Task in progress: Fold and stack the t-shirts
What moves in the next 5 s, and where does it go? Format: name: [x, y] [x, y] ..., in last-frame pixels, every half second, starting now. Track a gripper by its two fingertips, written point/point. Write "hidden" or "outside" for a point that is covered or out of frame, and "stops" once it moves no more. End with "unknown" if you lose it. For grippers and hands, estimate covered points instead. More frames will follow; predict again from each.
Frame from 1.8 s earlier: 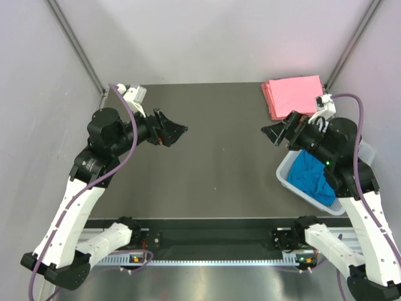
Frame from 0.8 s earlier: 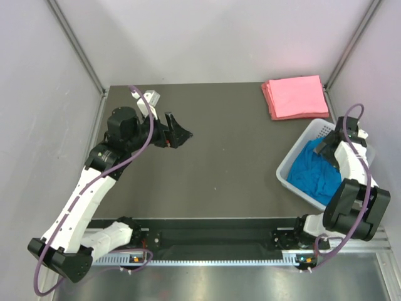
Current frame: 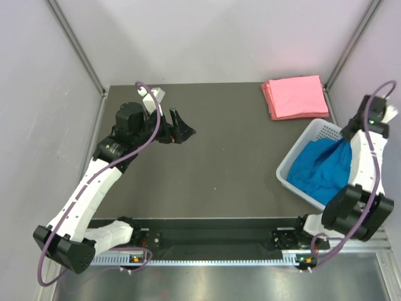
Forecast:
blue t-shirt: [322, 169] [333, 97] [246, 140] [230, 154] [223, 159] [223, 159] [223, 159] [223, 159] [223, 159] [220, 158] [218, 157]
robot's left gripper: [179, 130]/[195, 130] [167, 131]/[181, 125] [146, 130]/[161, 122] [154, 152]/[167, 143] [165, 166]/[176, 157] [165, 164]/[176, 155] [174, 160]/[186, 154] [200, 178]/[213, 174] [210, 171]/[210, 170] [159, 152]/[163, 150] [154, 165]/[163, 160]
robot's right gripper: [349, 140]/[349, 140] [378, 25]/[378, 25] [239, 66]/[239, 66] [214, 127]/[221, 127] [210, 139]/[217, 136] [215, 129]/[215, 129] [236, 95]/[236, 95] [242, 120]/[244, 120] [248, 120]/[250, 120] [246, 136]/[250, 136] [239, 149]/[246, 148]

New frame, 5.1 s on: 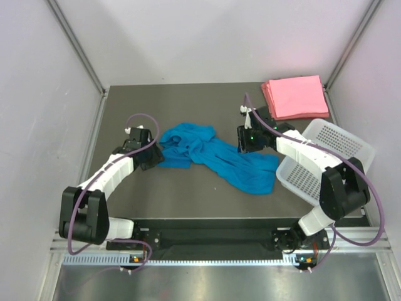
blue t-shirt: [218, 157] [218, 157] [218, 157] [217, 155] [217, 157] [214, 165] [214, 165] [214, 163] [214, 162] [214, 152] [213, 163]
robot's left gripper: [154, 165]/[164, 160] [163, 146]/[173, 141] [163, 146]/[174, 142] [160, 143]/[170, 138] [157, 141]/[167, 135] [147, 148]/[158, 143] [159, 162]/[170, 157] [158, 159]/[167, 152] [170, 147]/[170, 147] [152, 121]/[152, 121] [145, 151]/[150, 147]
robot's right gripper: [239, 151]/[246, 149] [230, 147]/[238, 146] [205, 139]/[212, 142] [196, 120]/[196, 120] [190, 122]/[190, 122] [201, 201]/[203, 200] [216, 187]/[225, 185] [206, 176]/[214, 174] [208, 175]/[208, 175] [232, 122]/[232, 122] [213, 186]/[213, 186]

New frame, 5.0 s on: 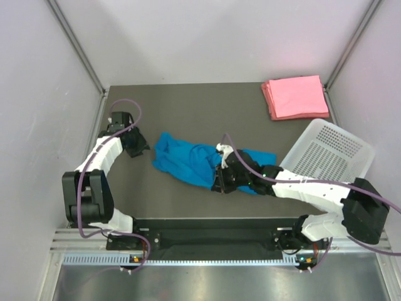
blue t-shirt: [212, 164] [212, 167] [212, 167] [212, 167] [210, 166] [204, 165] [192, 163] [192, 163] [192, 163] [192, 162] [192, 158]
robot's left gripper: [143, 153]/[149, 148] [160, 163]/[169, 159] [194, 196]/[203, 193] [155, 159]/[164, 152] [153, 163]/[162, 157] [130, 142]/[130, 142] [129, 156]/[136, 150] [155, 181]/[162, 176] [153, 195]/[158, 190] [155, 194]/[159, 189] [145, 128]/[145, 128]
robot's right gripper: [212, 188]/[212, 188] [213, 182]/[220, 179] [244, 162]/[252, 162] [233, 172]/[240, 170] [243, 183]/[252, 181] [251, 186]/[260, 184] [244, 184]/[253, 182] [242, 183]/[250, 181] [240, 181]/[248, 179] [239, 181]/[248, 179] [240, 177]/[251, 175]

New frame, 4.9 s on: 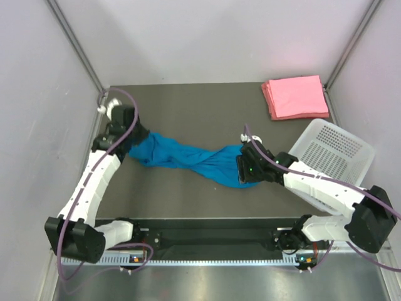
robot's left gripper: [147, 134]/[147, 134] [130, 110]/[130, 110] [136, 106]/[136, 106] [143, 94]/[147, 90] [138, 114]/[143, 111] [141, 133]/[146, 130] [145, 135]/[145, 135] [144, 139]/[144, 139] [125, 142]/[125, 142] [119, 145]/[122, 143] [131, 129]/[137, 126]
robot's right gripper: [240, 178]/[251, 176] [239, 179]/[250, 176] [242, 144]/[254, 144] [239, 146]/[250, 146] [239, 147]/[249, 147] [239, 148]/[250, 149] [243, 150]/[253, 150] [247, 152]/[249, 153] [258, 121]/[258, 121] [252, 129]/[257, 130] [249, 129]/[258, 131]

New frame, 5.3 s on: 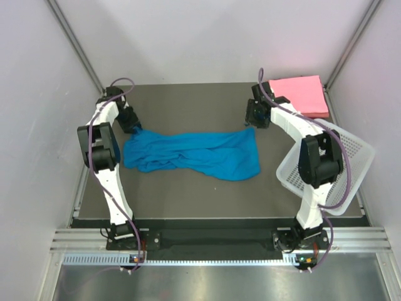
blue t-shirt: [194, 153] [192, 151] [191, 146] [193, 127] [196, 115] [195, 141] stops
robot's left gripper: [136, 133]/[142, 129] [149, 114]/[149, 114] [150, 103]/[150, 103] [137, 79]/[137, 79] [114, 69]/[114, 69] [132, 156]/[132, 155] [120, 145]/[123, 143] [138, 156]/[141, 151] [140, 156]/[143, 151] [144, 161]/[148, 157] [146, 166]/[149, 162]
robot's right gripper: [248, 125]/[258, 127] [245, 128]/[255, 130] [247, 126]/[249, 126] [256, 87]/[256, 87] [272, 88]/[272, 88] [259, 165]/[260, 165] [253, 170]/[261, 173] [253, 155]/[258, 159] [254, 162]/[259, 167] [258, 166]/[258, 166] [260, 160]/[260, 160]

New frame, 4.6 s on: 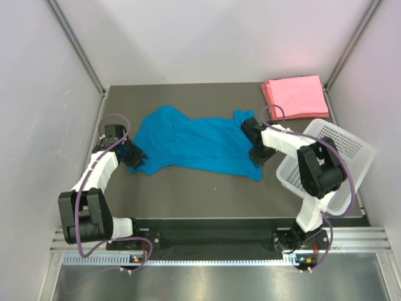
blue t-shirt: [195, 142] [195, 142] [195, 142] [195, 142] [195, 138] [193, 130] [196, 129] [199, 128] [200, 122] [195, 100] [194, 140]
robot's left gripper: [144, 162]/[148, 158] [149, 169]/[153, 165] [149, 179]/[153, 174] [148, 175]/[152, 170] [147, 159]/[147, 159] [124, 112]/[124, 112] [110, 81]/[110, 81] [120, 72]/[120, 72] [113, 28]/[113, 28] [87, 52]/[87, 52] [78, 69]/[78, 69]
robot's right gripper: [259, 165]/[259, 165] [261, 162]/[261, 162] [258, 161]/[258, 161] [258, 161]/[258, 161] [261, 153]/[261, 153] [273, 124]/[273, 124] [299, 96]/[299, 96] [315, 85]/[315, 85] [260, 35]/[260, 35] [307, 68]/[307, 68] [312, 81]/[312, 81]

